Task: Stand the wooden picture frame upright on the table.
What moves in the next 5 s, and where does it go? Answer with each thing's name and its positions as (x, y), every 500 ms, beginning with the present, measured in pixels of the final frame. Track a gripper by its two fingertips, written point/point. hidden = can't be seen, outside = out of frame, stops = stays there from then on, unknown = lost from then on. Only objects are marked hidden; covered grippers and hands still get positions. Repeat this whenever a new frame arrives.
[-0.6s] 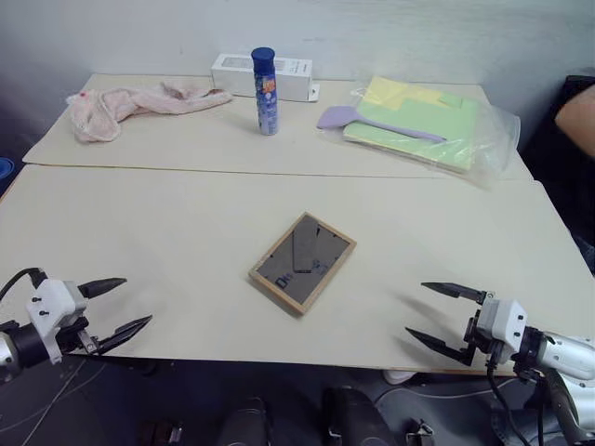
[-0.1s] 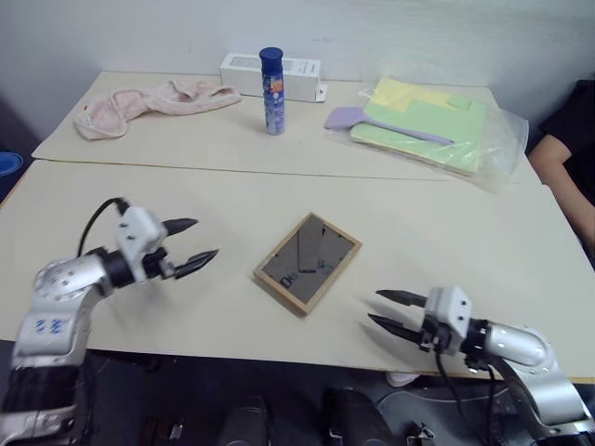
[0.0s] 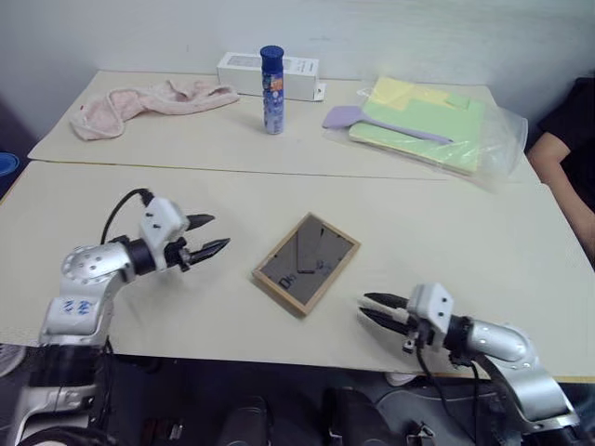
wooden picture frame: (306, 263) (313, 263) (319, 263) (322, 264) (322, 265) (325, 265) (326, 252) (326, 233) (326, 231) (327, 237) (320, 249)
left gripper: (215, 217)/(231, 239) (252, 245)/(261, 259) (280, 272)/(282, 278) (276, 285)/(279, 283) (297, 281)/(305, 278) (309, 286)/(316, 283) (308, 274)/(315, 275) (301, 253)/(306, 262) (299, 251)/(304, 262) (297, 260)/(304, 266) (289, 271)/(294, 271)
right gripper: (363, 295)/(359, 308) (357, 279)/(355, 287) (354, 269)/(354, 272) (360, 279)/(360, 282) (357, 282)/(357, 285) (357, 285)/(357, 288) (351, 266)/(347, 278) (342, 231)/(331, 257) (329, 222)/(315, 257) (343, 226)/(330, 273) (376, 216)/(367, 268)

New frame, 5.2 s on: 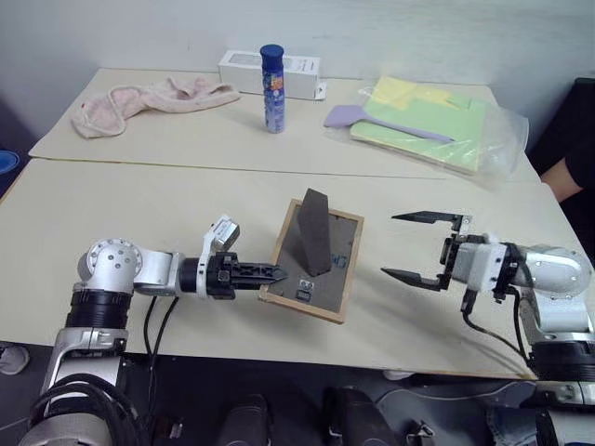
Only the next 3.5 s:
wooden picture frame: (312, 260) (318, 254) (315, 246) (353, 201) (377, 190) (375, 204) stops
left gripper: (284, 278)/(288, 274) (288, 272)/(294, 265) (276, 262)/(282, 246) (234, 224)/(249, 238) (230, 221)/(246, 262) (242, 231)/(255, 275) stops
right gripper: (391, 217)/(380, 269) (351, 235)/(346, 260) (349, 230)/(345, 249) (373, 215)/(363, 230) (386, 219)/(374, 229) (383, 231)/(373, 240) (381, 230)/(370, 240) (377, 238)/(365, 250)

